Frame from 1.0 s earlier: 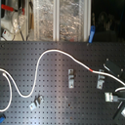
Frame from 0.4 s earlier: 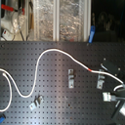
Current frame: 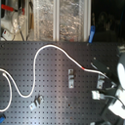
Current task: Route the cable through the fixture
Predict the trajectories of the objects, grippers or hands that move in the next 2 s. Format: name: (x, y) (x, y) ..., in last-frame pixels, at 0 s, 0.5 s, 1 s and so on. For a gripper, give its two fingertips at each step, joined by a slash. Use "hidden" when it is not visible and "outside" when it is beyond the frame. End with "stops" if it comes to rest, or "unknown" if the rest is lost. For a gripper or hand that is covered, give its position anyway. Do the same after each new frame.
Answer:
white cable with red marking: (43, 75) (37, 73) (35, 72) stops
robot gripper: (116, 82)/(114, 85) (103, 78)/(101, 80) (98, 77)/(97, 80) (98, 79)/(97, 81) (98, 78)/(96, 80)

